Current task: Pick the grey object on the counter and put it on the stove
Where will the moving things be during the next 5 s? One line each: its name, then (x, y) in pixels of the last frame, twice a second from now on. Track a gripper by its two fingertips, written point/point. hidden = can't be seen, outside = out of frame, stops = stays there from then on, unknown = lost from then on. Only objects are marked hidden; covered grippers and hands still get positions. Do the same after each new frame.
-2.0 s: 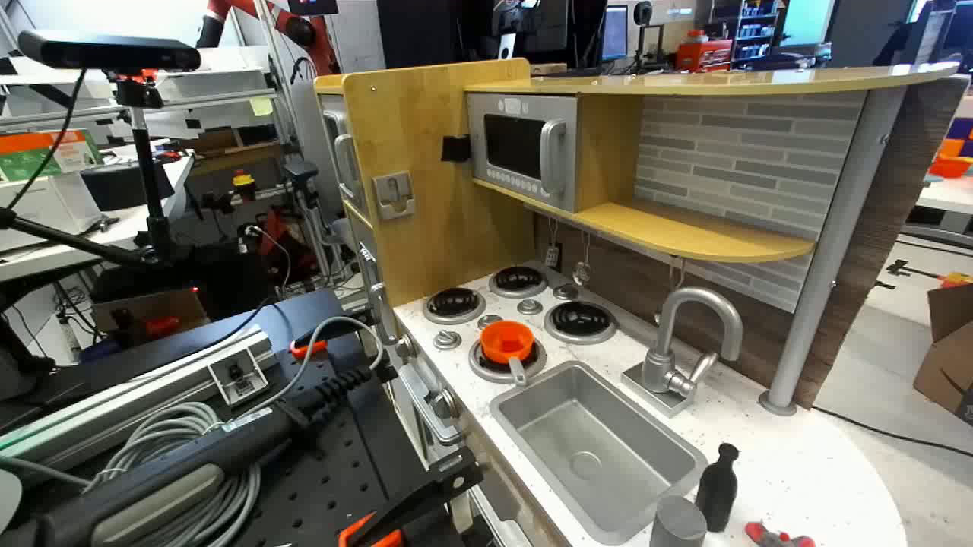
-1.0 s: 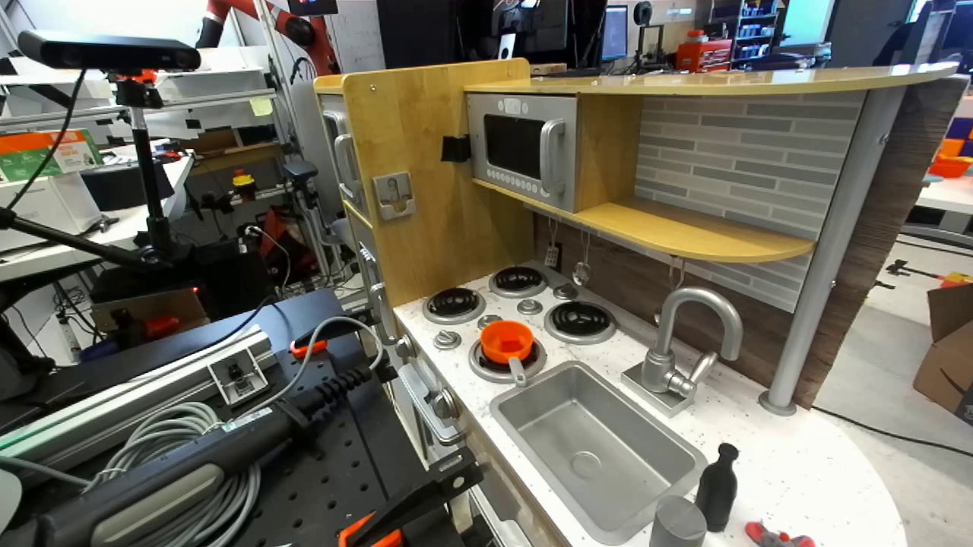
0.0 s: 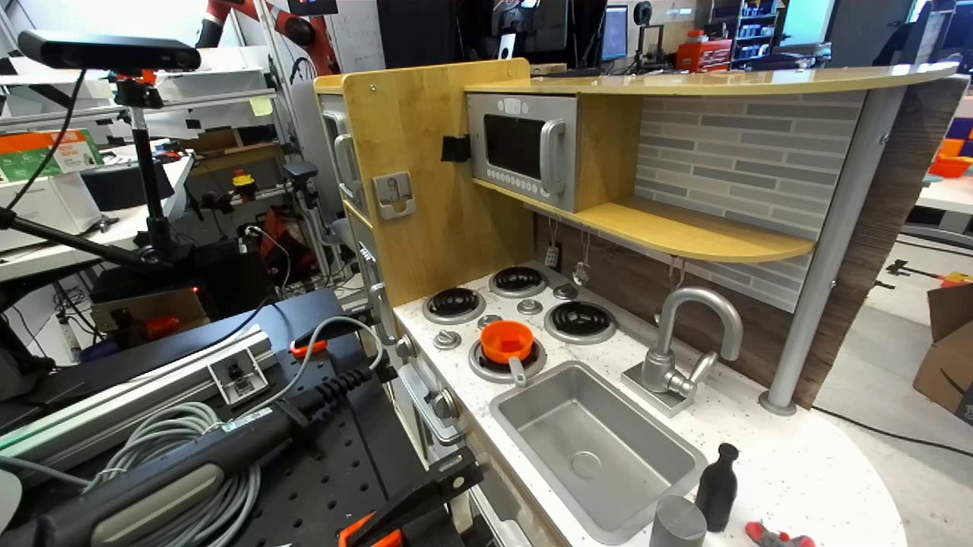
gripper: outside (361, 69)/(326, 93) (440, 272)/(397, 251) (492, 389)/(447, 347) (528, 446)/(486, 391) (584, 498)/(535, 429) (627, 520)/(570, 443) outside/(585, 471) outside/(611, 502) outside/(635, 503) outside/(655, 497)

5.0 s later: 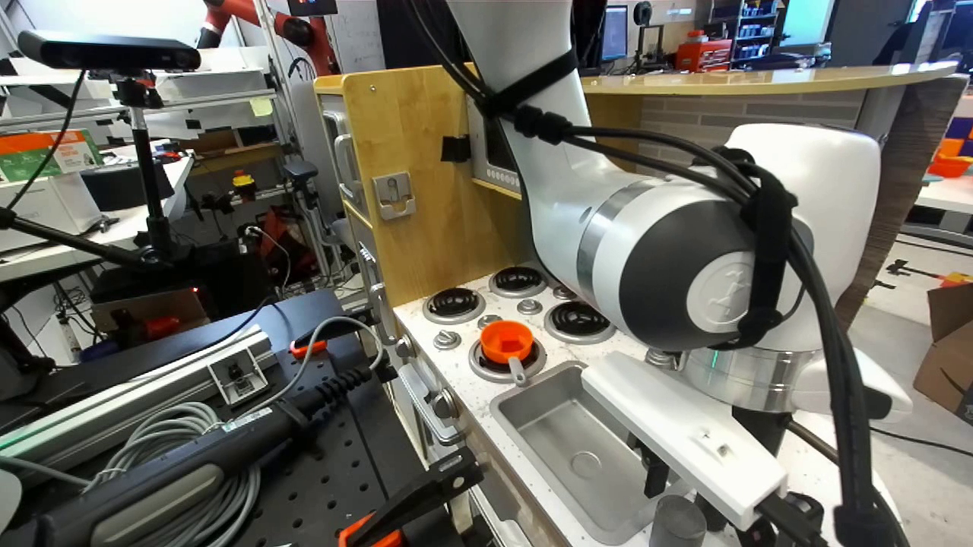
grey cylindrical cup: (678, 527) (678, 527) (678, 527) (664, 524) (628, 469) (534, 354) (464, 286) (426, 270) (421, 278) (436, 292) (445, 298)
gripper: outside/(655, 497) outside/(646, 496) outside/(640, 492) outside/(641, 515) (639, 482)/(607, 464) (542, 355)/(516, 349) (472, 285)/(452, 282) (427, 261)/(409, 259) (418, 275)/(404, 272) (441, 291)/(427, 287) (447, 299)/(435, 294)

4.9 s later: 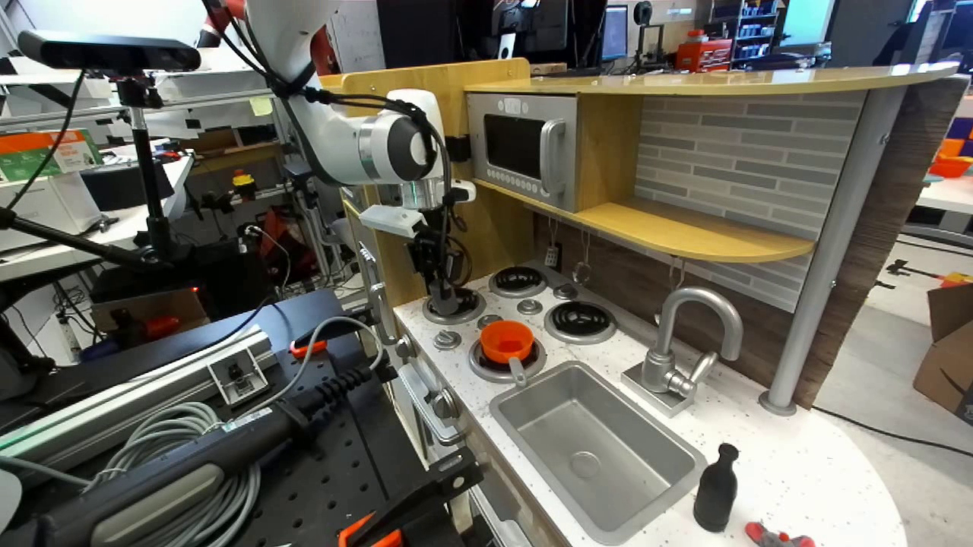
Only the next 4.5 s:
grey cylindrical cup: (442, 296) (452, 301) (453, 301) (453, 301) (455, 304) (459, 316) (464, 320) stops
gripper: (445, 297)/(433, 292) (453, 299)/(442, 294) (454, 300)/(443, 294) (452, 300)/(442, 294) (453, 303)/(445, 296) (456, 318)/(449, 310) (463, 324)/(456, 315) (459, 342)/(444, 322) (457, 316)/(440, 296) (440, 287)/(421, 268)

